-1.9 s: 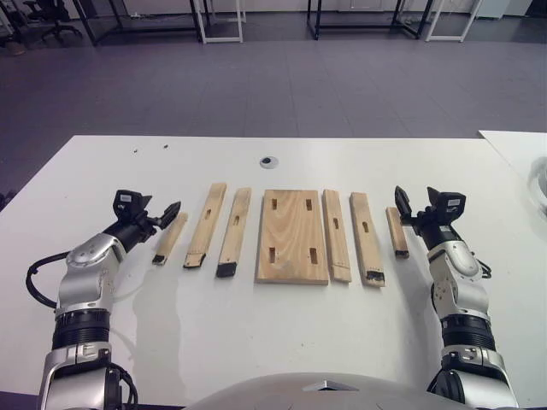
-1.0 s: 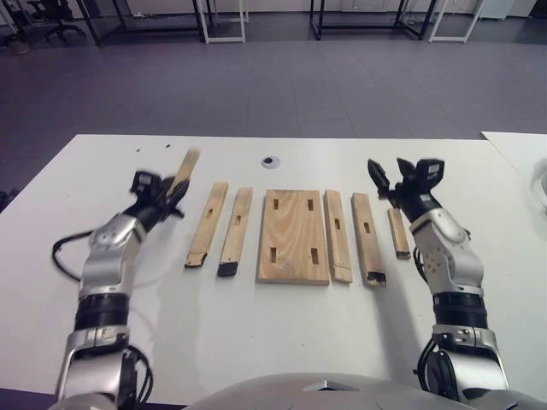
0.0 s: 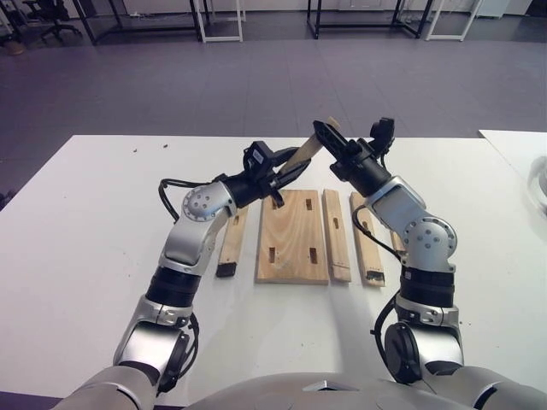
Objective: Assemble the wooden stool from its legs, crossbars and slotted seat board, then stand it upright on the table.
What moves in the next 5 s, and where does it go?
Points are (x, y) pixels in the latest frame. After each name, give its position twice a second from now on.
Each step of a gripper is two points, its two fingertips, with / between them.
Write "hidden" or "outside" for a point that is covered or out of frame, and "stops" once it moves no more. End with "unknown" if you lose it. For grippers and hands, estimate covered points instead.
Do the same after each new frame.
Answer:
short wooden crossbar: (309, 147) (347, 188) (361, 206) (360, 209) (364, 209) (362, 206) (366, 203) (365, 203) (353, 176) (321, 160) (278, 171)
wooden leg with slot: (337, 236) (337, 236) (336, 237) (337, 239) (350, 238) (358, 234) (359, 233) (358, 232) (341, 199) (298, 174) (251, 184)
wooden leg with black-taped tip: (367, 239) (367, 239) (367, 239) (367, 239) (373, 239) (378, 239) (379, 238) (384, 236) (391, 237) hidden hidden
left gripper: (299, 148)/(311, 159) (239, 149)/(255, 155) (214, 151)/(232, 155) (215, 154)/(233, 158) (216, 157)/(234, 162) (220, 162)/(237, 167) (219, 165)/(236, 170) (220, 168)/(237, 174) (262, 160)/(271, 155) (274, 143)/(285, 137) (237, 158)/(247, 152)
right gripper: (314, 121)/(325, 125) (356, 166)/(366, 170) (371, 185)/(381, 188) (369, 188)/(378, 191) (366, 190)/(376, 191) (357, 188)/(370, 190) (348, 222)/(367, 218) (349, 243)/(372, 236) (340, 218)/(362, 209) (307, 202)/(327, 185) (308, 205)/(327, 183)

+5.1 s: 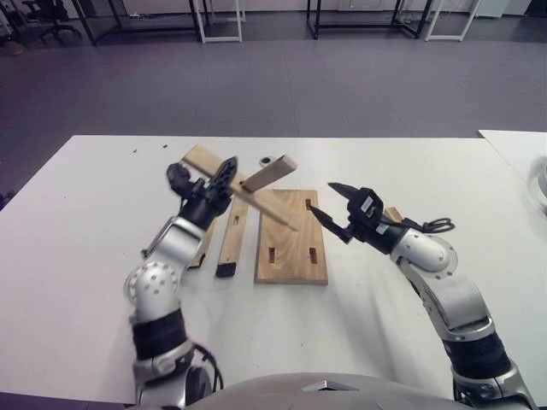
slotted wooden seat board: (291, 237) (291, 237) (287, 237) (289, 236) (300, 235) (306, 239) (311, 242) stops
short wooden crossbar: (268, 174) (247, 208) (262, 216) (280, 222) (301, 224) (313, 230) (325, 235) stops
wooden leg with slot: (241, 188) (216, 223) (222, 216) (236, 209) (258, 210) (268, 219) (277, 229) (281, 232) stops
wooden leg with black-taped tip: (234, 232) (234, 232) (234, 232) (235, 232) (237, 232) (238, 231) (240, 231) (264, 151) (309, 97) (321, 110) (368, 190)
left gripper: (227, 162)/(237, 156) (199, 200)/(209, 193) (212, 195)/(227, 188) (232, 187)/(249, 182) (248, 188)/(266, 187) (238, 210)/(257, 211) (229, 231)/(249, 235) (240, 168)/(261, 178) (270, 125)/(293, 139) (278, 132)/(299, 152) (239, 137)/(274, 160)
right gripper: (309, 207)/(328, 184) (326, 258)/(340, 237) (314, 253)/(328, 232) (311, 244)/(325, 223) (323, 229)/(341, 211) (335, 217)/(355, 202) (347, 204)/(369, 194) (353, 154)/(373, 151) (346, 44)/(360, 49) (346, 57)/(360, 61) (393, 149)/(405, 153)

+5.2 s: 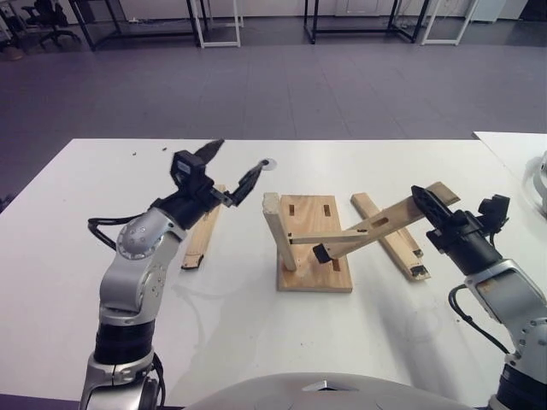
slotted wooden seat board: (312, 243) (317, 242) (318, 240) (317, 236) (315, 233) (315, 231) (311, 229) (301, 225) (298, 236) (297, 249) (306, 252)
short wooden crossbar: (328, 237) (339, 234) (342, 230) (338, 225) (335, 221) (333, 217) (331, 218) (312, 218) (285, 215) (258, 209) (263, 201)
wooden leg with slot: (279, 232) (292, 232) (296, 230) (296, 226) (296, 221) (296, 218) (291, 216) (270, 213) (261, 198) (256, 181) (273, 172)
wooden leg with black-taped tip: (386, 222) (397, 216) (397, 212) (388, 209) (379, 205) (375, 203) (373, 205) (358, 208) (307, 219) (248, 231) (243, 222)
left gripper: (224, 139)/(263, 163) (221, 124)/(263, 142) (236, 124)/(278, 142) (261, 135)/(302, 155) (286, 146)/(327, 168) (297, 155)/(335, 177) (278, 87)/(319, 129) (258, 84)/(297, 123) (243, 138)/(272, 172) (229, 202)/(246, 231) (226, 216)/(238, 249)
right gripper: (412, 186)/(423, 190) (414, 176)/(425, 179) (402, 179)/(418, 179) (380, 189)/(406, 187) (358, 199)/(394, 194) (345, 206)/(387, 198) (371, 131)/(400, 119) (359, 113)/(377, 108) (354, 168)/(366, 157) (353, 238)/(360, 215) (348, 218)/(362, 199)

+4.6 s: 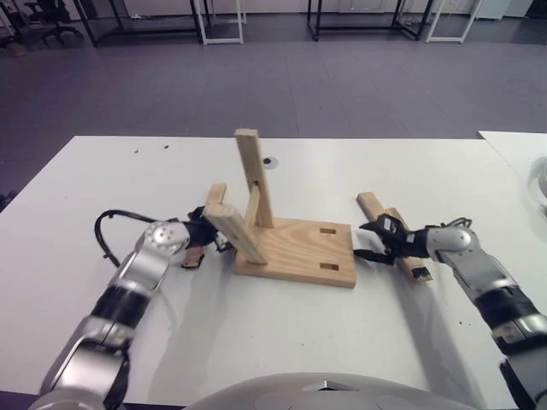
short wooden crossbar: (252, 208) (266, 199) (296, 171) stops
short wooden crossbar: (405, 233) (410, 234) (405, 233) (405, 233) (412, 230) (423, 224) (340, 84) (300, 56) (206, 88) (184, 169) (185, 189)
wooden leg with slot: (255, 178) (278, 171) (262, 163) stops
wooden leg with black-taped tip: (236, 233) (245, 219) (331, 164) stops
left gripper: (227, 215)/(241, 243) (226, 216)/(238, 251) (245, 199)/(264, 215) (245, 215)/(263, 241) (232, 186)/(256, 208) (210, 127)/(245, 137) (274, 29)/(293, 25) (287, 10)/(299, 4) (189, 53)/(199, 47) (170, 148)/(179, 143) (173, 171)/(181, 166)
right gripper: (353, 252)/(359, 226) (346, 209)/(362, 192) (325, 226)/(338, 205) (378, 229)/(399, 220) (405, 229)/(427, 226) (416, 228)/(433, 225) (337, 104)/(357, 87) (299, 81)/(318, 59) (368, 98)/(404, 77) (394, 158)/(424, 152) (389, 174)/(417, 170)

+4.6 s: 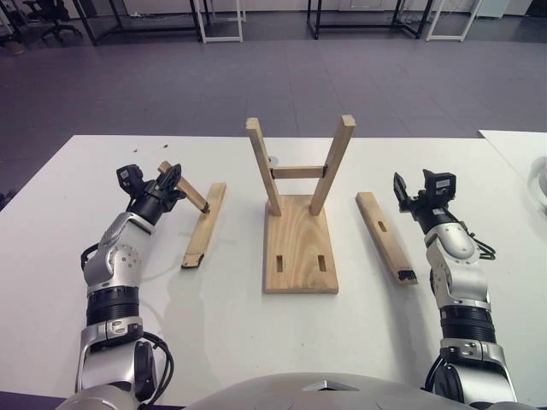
short wooden crossbar: (185, 187) (185, 190) (185, 193) (184, 196) (184, 199) (184, 198) (185, 199) (161, 22) (255, 58) (296, 124) (337, 190)
wooden leg with slot: (205, 225) (203, 226) (200, 227) (195, 228) (189, 230) (190, 229) (193, 225) (224, 50) (296, 88) (334, 146) (372, 204)
left gripper: (172, 169)/(180, 164) (173, 172)/(182, 167) (174, 175)/(183, 170) (175, 179)/(184, 175) (174, 183)/(191, 184) (175, 211)/(197, 218) (174, 232)/(193, 239) (192, 88)/(222, 101) (250, 114)/(275, 133) (236, 140)/(266, 165) (221, 166)/(257, 197)
right gripper: (396, 173)/(424, 169) (387, 175)/(415, 170) (379, 177)/(406, 171) (372, 179)/(399, 171) (367, 179)/(394, 168) (363, 181)/(390, 170) (362, 182)/(389, 172) (323, 0)/(340, 0) (317, 9)/(332, 10) (356, 80)/(369, 82) (394, 152)/(406, 155)

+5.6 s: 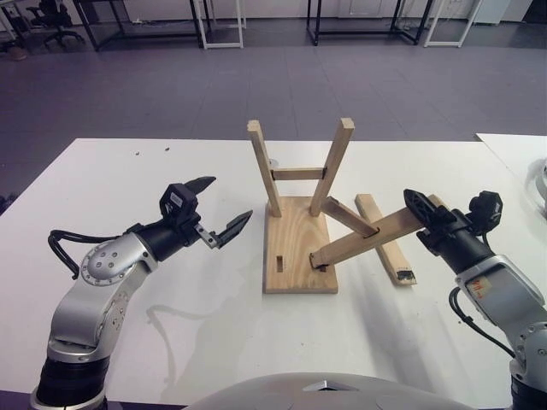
slotted wooden seat board: (298, 244) (319, 239) (316, 237) (316, 237) (316, 237) (316, 237) (316, 237) (316, 237) (316, 237) (309, 239) (294, 242)
short wooden crossbar: (350, 217) (350, 212) (337, 223) (335, 222) (335, 222) (335, 222) (335, 222) (335, 222) (335, 222) (321, 227) (292, 233)
wooden leg with slot: (264, 166) (277, 168) (270, 168) (270, 168) (270, 168) (270, 168) (270, 168) (270, 168) (270, 168) (265, 167) (261, 165)
wooden leg with slot: (379, 231) (396, 208) (381, 208) (380, 207) (380, 207) (380, 207) (380, 207) (380, 207) (380, 207) (371, 214) (343, 228)
wooden leg with black-taped tip: (386, 238) (386, 238) (386, 238) (386, 238) (386, 238) (378, 145) (354, 12) (325, 29) (256, 75) (218, 184) (218, 218)
left gripper: (215, 178)/(253, 210) (214, 179)/(250, 212) (219, 179)/(254, 211) (217, 172)/(252, 202) (217, 168)/(253, 197) (242, 88)/(273, 105) (277, 0)/(295, 0) (259, 9)/(275, 7) (217, 31)/(230, 26) (197, 149)/(207, 142) (191, 187)/(200, 180)
right gripper: (404, 190)/(416, 192) (401, 160)/(415, 161) (376, 166)/(390, 165) (395, 191)/(418, 185) (379, 234)/(403, 229) (364, 156)/(396, 141) (332, 33)/(379, 0) (346, 48)/(387, 19) (385, 84)/(420, 66) (357, 179)/(382, 167) (330, 196)/(354, 184)

